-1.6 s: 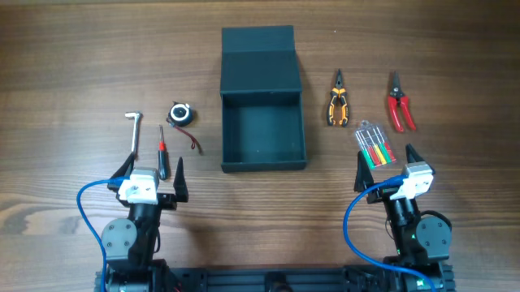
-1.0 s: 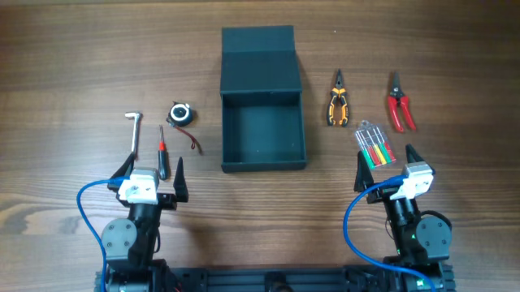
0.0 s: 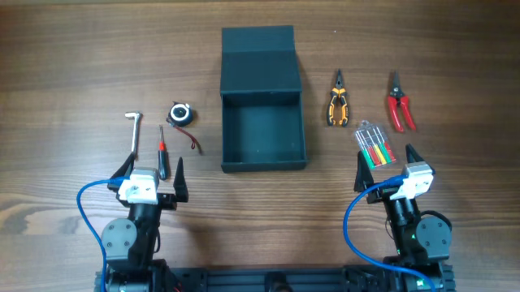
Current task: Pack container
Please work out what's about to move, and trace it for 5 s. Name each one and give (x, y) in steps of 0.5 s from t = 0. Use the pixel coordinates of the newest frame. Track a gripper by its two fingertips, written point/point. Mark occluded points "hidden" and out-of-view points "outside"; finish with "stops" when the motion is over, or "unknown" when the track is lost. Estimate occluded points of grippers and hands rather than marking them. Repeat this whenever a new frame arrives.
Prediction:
multicolour screwdriver set in clear pack: (375, 145) (375, 145) (375, 145) (375, 145) (375, 145) (374, 145) (374, 146) (374, 147) (374, 147) (376, 138) (379, 101)
robot's right gripper: (361, 153)/(405, 146) (361, 153)/(405, 146) (361, 153)/(405, 146) (373, 144)/(416, 141) (353, 43)/(396, 38) (360, 115)/(400, 108) (350, 148)/(385, 140) (350, 145)/(385, 137) (357, 146)/(391, 139) (360, 148)/(384, 144) (366, 99)/(392, 96)

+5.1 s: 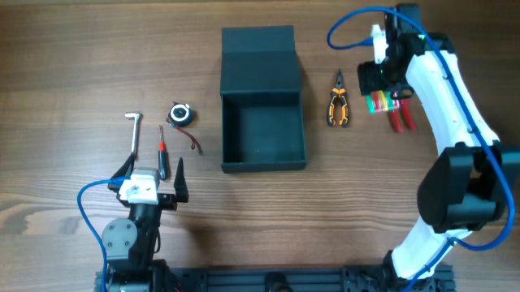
multicolour screwdriver set in clear pack: (379, 88) (340, 104) (300, 120) (270, 131) (281, 126) stops
robot's right gripper: (363, 86)/(390, 81) (267, 89)/(295, 80) (263, 115)/(290, 113) (255, 131)/(281, 128) (271, 123)/(297, 122) (266, 120)/(298, 119) (288, 67)/(325, 63) (348, 85)/(382, 88) (338, 107)/(370, 108) (341, 108)/(358, 108) (345, 107)/(348, 107)

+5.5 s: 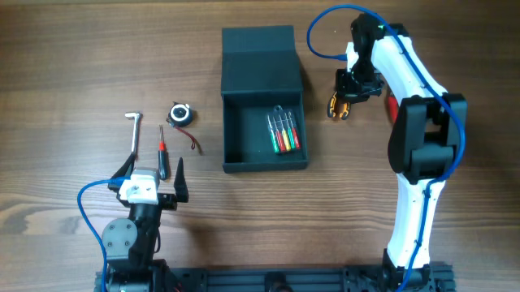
orange and black pliers: (342, 93) (343, 61) (287, 94) (280, 121) (277, 131) (276, 133) stops
robot's right gripper: (345, 101)/(348, 102) (348, 67)/(351, 67) (291, 99)/(295, 98) (284, 132)/(287, 132) (283, 138)/(286, 138) (274, 140)/(294, 136) (362, 62)/(394, 62) (374, 131)/(405, 129) (368, 110)/(402, 106) (369, 108)/(402, 104) (371, 122)/(405, 120)

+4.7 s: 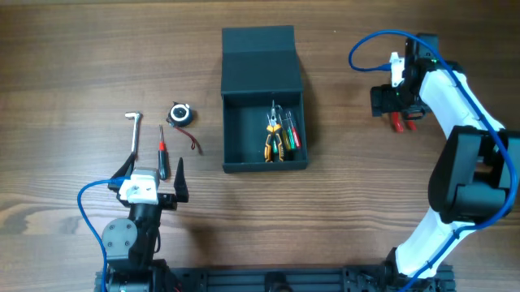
red-handled snips: (400, 103) (399, 104) (399, 104) (401, 104) (403, 103) (402, 104) (395, 98) (352, 110) (309, 122) (282, 131) (278, 135)
robot's right gripper: (375, 109)/(409, 106) (367, 120)/(400, 118) (376, 121)/(391, 121) (378, 120)/(392, 121) (386, 120)/(403, 123) (392, 115)/(396, 115) (400, 80)/(403, 80) (294, 96)/(297, 95) (279, 128)/(282, 127) (279, 140)/(282, 140) (263, 153)/(280, 150)

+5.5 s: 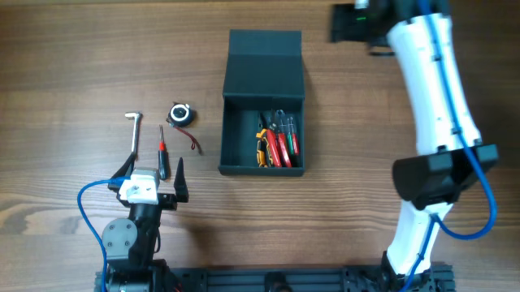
red and black screwdriver: (162, 153) (162, 153) (162, 153) (162, 153) (162, 153) (162, 153) (162, 153) (162, 153) (167, 151) (170, 92) (198, 109)
robot's left gripper: (135, 155)/(180, 160) (129, 153)/(176, 157) (142, 147)/(183, 147) (146, 160)/(183, 154) (149, 156)/(184, 155) (153, 162)/(187, 160) (152, 162)/(187, 160) (156, 162)/(173, 161) (168, 160)/(170, 160) (172, 99)/(174, 99) (260, 120)/(262, 120)
robot's right gripper: (326, 34)/(370, 37) (428, 21)/(473, 36) stops

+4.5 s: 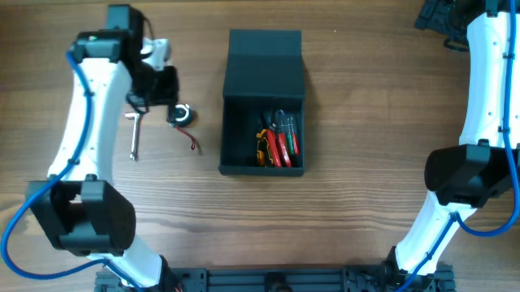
red and black screwdriver: (170, 92) (198, 109) (225, 126) (242, 140) (245, 144) stops
silver L-shaped socket wrench: (134, 135) (134, 135) (134, 135) (134, 135) hidden (134, 135) (134, 135) (134, 135) (134, 135) (129, 127) (113, 97)
robot's left gripper: (172, 99)/(174, 99) (260, 120)/(262, 120) (252, 140)/(253, 141) (245, 146)/(250, 148) (223, 77)/(246, 83) (124, 105)/(149, 100) (123, 142)/(151, 139) (125, 152)/(151, 146) (127, 152)/(150, 146) (138, 148)/(139, 148) (120, 94)/(120, 93)

